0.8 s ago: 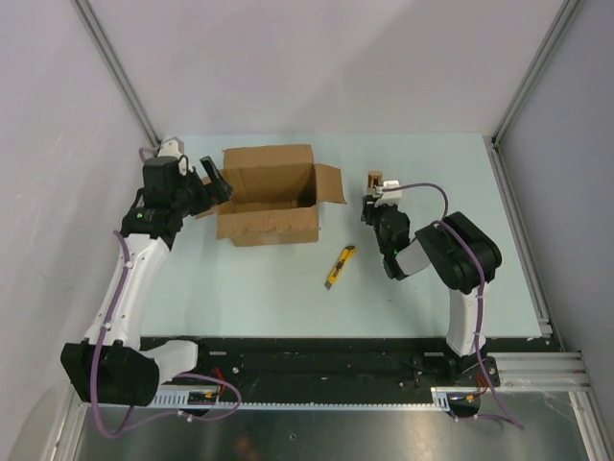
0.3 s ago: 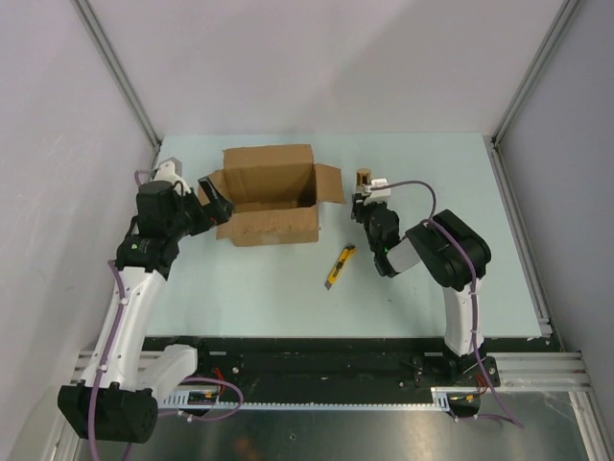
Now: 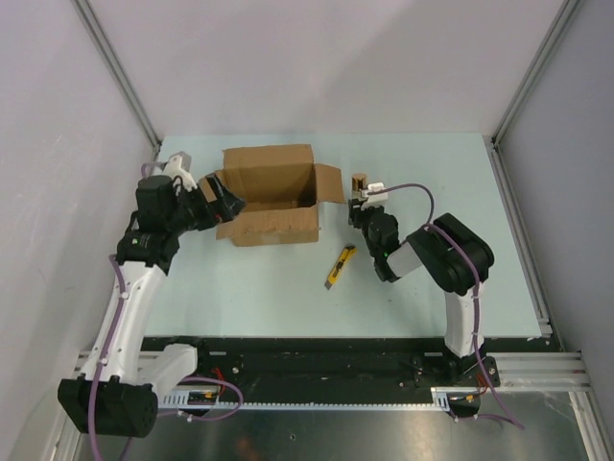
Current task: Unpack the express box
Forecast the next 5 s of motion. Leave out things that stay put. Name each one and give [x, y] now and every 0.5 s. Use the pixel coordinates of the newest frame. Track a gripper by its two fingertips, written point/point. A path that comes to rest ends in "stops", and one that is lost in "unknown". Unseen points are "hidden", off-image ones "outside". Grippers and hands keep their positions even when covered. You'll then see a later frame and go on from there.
translucent bottle with gold cap: [358, 196] [362, 190] [365, 185] [361, 188] [358, 191] [358, 194] [362, 194] [377, 190] [395, 208] stops
robot's left gripper: [217, 210]/[244, 201] [316, 157]/[337, 160] [340, 152]/[362, 163] [353, 159]/[371, 172] [357, 161]/[371, 172] [360, 165]/[373, 175] [365, 170]/[375, 176] [380, 167]/[391, 173] [402, 190]/[412, 197] [399, 187]/[419, 201] [388, 181]/[415, 199]
robot's right gripper: [352, 199]/[366, 196] [355, 170]/[370, 166] [354, 182]/[369, 178] [347, 188]/[361, 183] [345, 190]/[359, 186] [345, 191]/[360, 187] [348, 191]/[374, 184] [408, 177]/[441, 187] [418, 185]/[452, 197] [424, 188]/[458, 200] [440, 176]/[474, 193]

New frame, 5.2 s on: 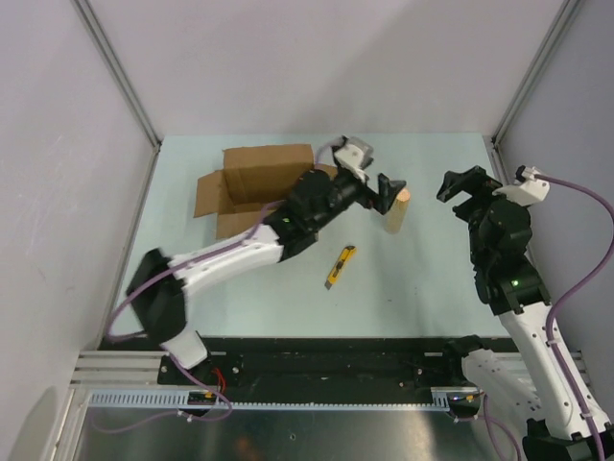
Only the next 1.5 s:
robot's left gripper: [374, 160]/[403, 180] [262, 194]/[296, 210] [211, 214]/[249, 223] [209, 218]/[247, 227]

